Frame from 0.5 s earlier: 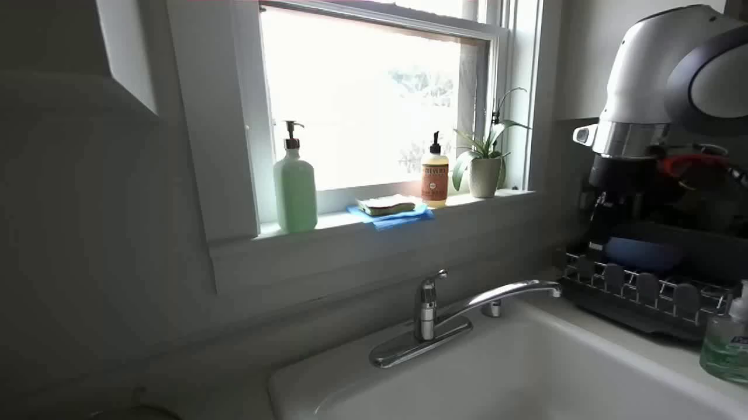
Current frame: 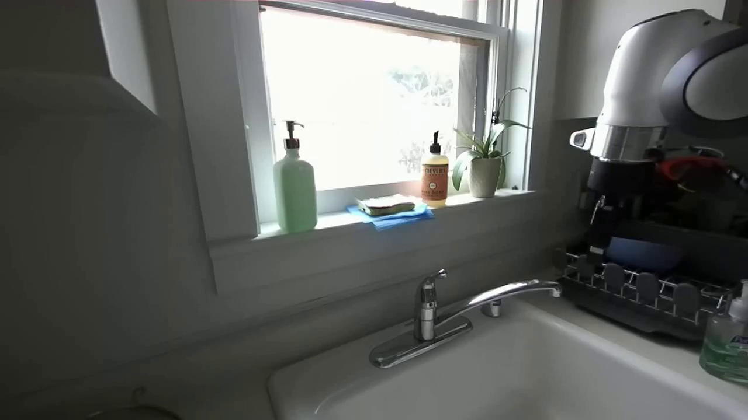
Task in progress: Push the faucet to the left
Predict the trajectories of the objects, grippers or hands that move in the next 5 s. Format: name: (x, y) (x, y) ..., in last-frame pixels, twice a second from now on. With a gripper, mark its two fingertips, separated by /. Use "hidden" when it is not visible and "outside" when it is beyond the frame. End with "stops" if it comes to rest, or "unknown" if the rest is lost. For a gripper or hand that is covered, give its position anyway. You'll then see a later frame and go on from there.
chrome faucet spout: (500, 295) (500, 295) (500, 295) (500, 295) (502, 298) (503, 308) (505, 317) (479, 326) (452, 334) (428, 340) (423, 341)
gripper: (603, 243)/(594, 264) (569, 266)/(571, 290) (542, 275)/(549, 299) (537, 290)/(545, 314) (539, 294)/(536, 318) (539, 308)/(526, 334) (530, 332)/(504, 361) (511, 346)/(473, 373) (472, 357)/(424, 377) (435, 357)/(385, 372) (432, 357)/(382, 372)

